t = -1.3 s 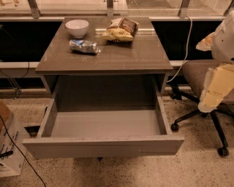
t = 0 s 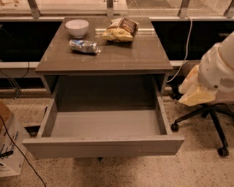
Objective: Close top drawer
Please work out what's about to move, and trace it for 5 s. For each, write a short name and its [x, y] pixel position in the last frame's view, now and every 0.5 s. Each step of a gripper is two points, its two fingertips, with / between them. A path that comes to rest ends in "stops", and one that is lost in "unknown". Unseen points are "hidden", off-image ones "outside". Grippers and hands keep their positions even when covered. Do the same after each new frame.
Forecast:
gray top drawer: [105, 115] [105, 115] [105, 115] [105, 115] [105, 115] [105, 114] [105, 112] [105, 109] [105, 105] [105, 101] [104, 99]
robot gripper with yellow fingers: [180, 90]/[180, 102] [176, 99]/[177, 108] [173, 109]/[174, 115] [170, 120]/[171, 124] [167, 136]/[168, 139] [163, 147]/[164, 150] [161, 148]/[162, 151] [157, 144]/[159, 148] [152, 140]/[154, 143] [147, 135]/[148, 138] [144, 129]/[146, 133]

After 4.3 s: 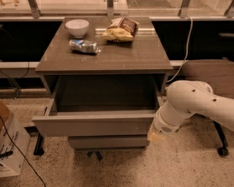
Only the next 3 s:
gray top drawer: [105, 102] [104, 100] [104, 98] [104, 95] [105, 92] stops
robot gripper with yellow fingers: [148, 137]/[149, 140] [145, 131]/[146, 134] [143, 126]/[144, 129] [142, 120]/[143, 123] [141, 114]/[142, 117] [140, 109]/[141, 112] [140, 109]/[141, 112]

